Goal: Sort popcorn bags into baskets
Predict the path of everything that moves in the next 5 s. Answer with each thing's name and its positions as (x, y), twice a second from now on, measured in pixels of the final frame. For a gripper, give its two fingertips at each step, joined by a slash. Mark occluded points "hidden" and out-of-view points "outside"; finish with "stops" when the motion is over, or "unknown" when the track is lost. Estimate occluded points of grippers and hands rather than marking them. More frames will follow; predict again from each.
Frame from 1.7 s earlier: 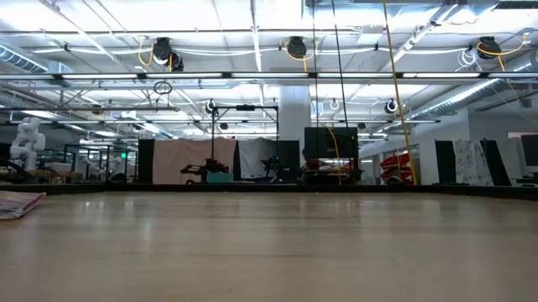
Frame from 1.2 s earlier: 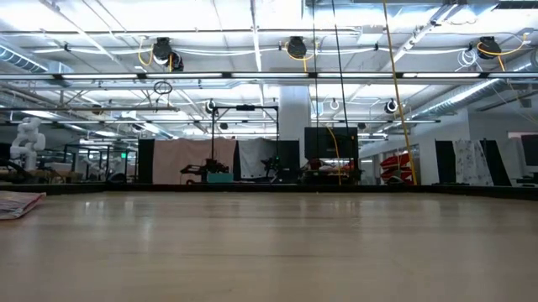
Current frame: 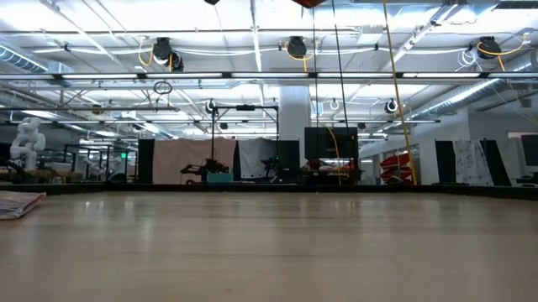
red popcorn bag: (308, 1) (266, 6) hidden hidden hidden hidden hidden hidden hidden hidden hidden

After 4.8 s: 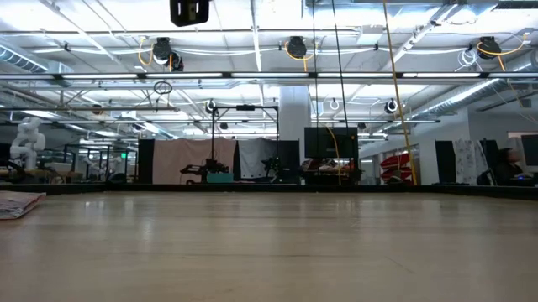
robot's left gripper: outside (238, 3)/outside (242, 9)/outside (240, 4)/outside (238, 1)/outside (239, 2)/outside (240, 5)/outside (180, 58)/(193, 33) (42, 124)/(60, 118) outside/(1, 165) (2, 210)/(16, 208)

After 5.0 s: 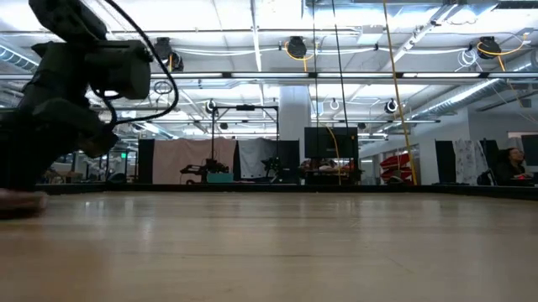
red popcorn bag: (16, 201) (155, 126) (225, 76) (247, 42) (265, 22) (286, 19) (306, 13) hidden hidden hidden hidden
robot's left gripper: (2, 210)/(16, 208) (160, 141)/(160, 141) (255, 33)/(255, 32) (262, 16)/(262, 15) (261, 15)/(261, 13) (251, 6)/outside (224, 18)/outside outside outside outside outside
robot's right gripper: outside (450, 4)/(451, 5) outside outside/(292, 7) (267, 26)/(277, 40) (278, 38)/(280, 40) (309, 5)/(309, 7) outside outside outside outside

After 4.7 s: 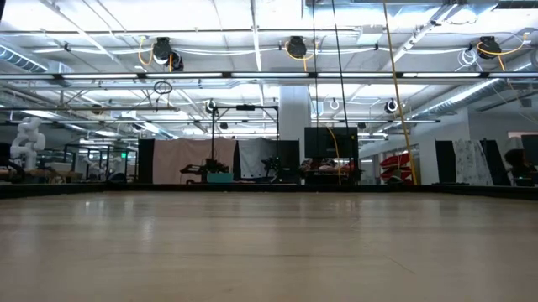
red popcorn bag: hidden hidden hidden hidden hidden hidden hidden (324, 1) (385, 3) (478, 4) (535, 15)
robot's left gripper: outside outside outside outside outside outside outside outside (227, 23)/outside stops

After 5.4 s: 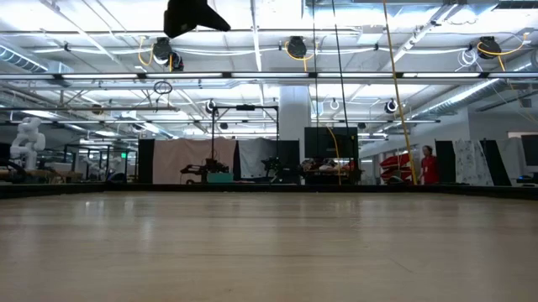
robot's left gripper: (229, 29)/outside (231, 36)/(240, 4) (230, 32)/outside (226, 24)/outside (245, 7)/outside outside outside outside (263, 0)/outside (262, 21)/(262, 20) (197, 45)/(197, 45)
robot's right gripper: outside outside outside outside outside outside outside outside (465, 19)/(465, 19) (465, 62)/(465, 62) (457, 66)/(457, 66)

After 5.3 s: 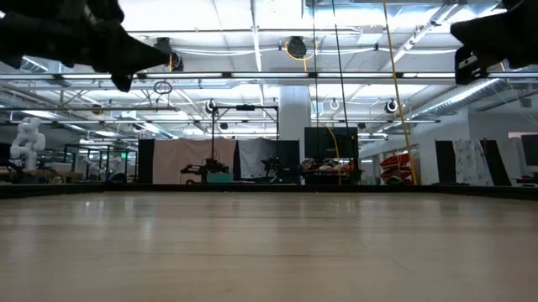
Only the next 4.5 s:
robot's left gripper: (170, 57)/(170, 57) (153, 76)/(153, 75) (151, 83)/(150, 83) (149, 86)/(149, 86) (149, 85)/(149, 84) (149, 84)/(149, 84) (148, 70)/(148, 70) (146, 67)/(146, 67) (135, 61)/(135, 61) (123, 41)/(122, 41)
robot's right gripper: (454, 60)/(454, 60) (456, 38)/(456, 38) (460, 56)/(460, 56) (454, 66)/(454, 66) (443, 59)/(443, 59) (430, 67)/(430, 67) (431, 80)/(431, 80) (434, 90)/(434, 90) (429, 91)/(429, 91) (429, 91)/(429, 91)

